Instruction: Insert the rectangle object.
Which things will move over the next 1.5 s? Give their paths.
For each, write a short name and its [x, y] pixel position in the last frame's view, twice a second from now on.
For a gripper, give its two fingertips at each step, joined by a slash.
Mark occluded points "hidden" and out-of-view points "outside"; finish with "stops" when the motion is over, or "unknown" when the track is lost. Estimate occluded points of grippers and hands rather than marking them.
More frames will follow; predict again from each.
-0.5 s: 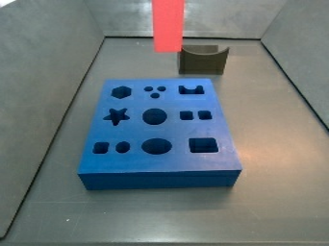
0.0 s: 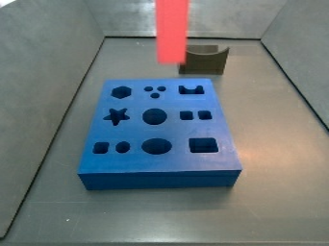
red rectangular block: [173, 15] [200, 47] [217, 73] [220, 89]
robot gripper: outside outside [199, 56]/[247, 56] [203, 75]/[248, 76]

